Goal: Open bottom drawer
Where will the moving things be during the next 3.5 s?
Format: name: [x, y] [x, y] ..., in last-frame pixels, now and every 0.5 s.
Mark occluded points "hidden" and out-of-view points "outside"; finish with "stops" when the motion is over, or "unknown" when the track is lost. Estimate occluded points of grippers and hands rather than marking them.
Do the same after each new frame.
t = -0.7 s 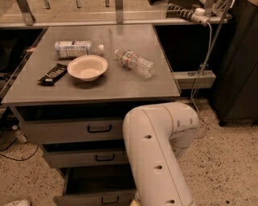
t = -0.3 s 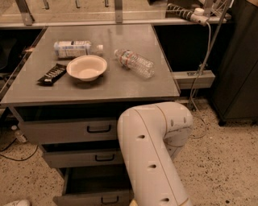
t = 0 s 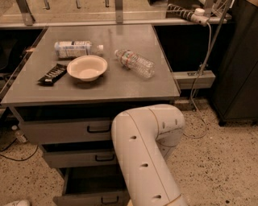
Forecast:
gray drawer with black handle: [106, 187] [106, 187] [105, 188] [105, 190] [105, 192] [105, 194] [105, 196] [105, 198]

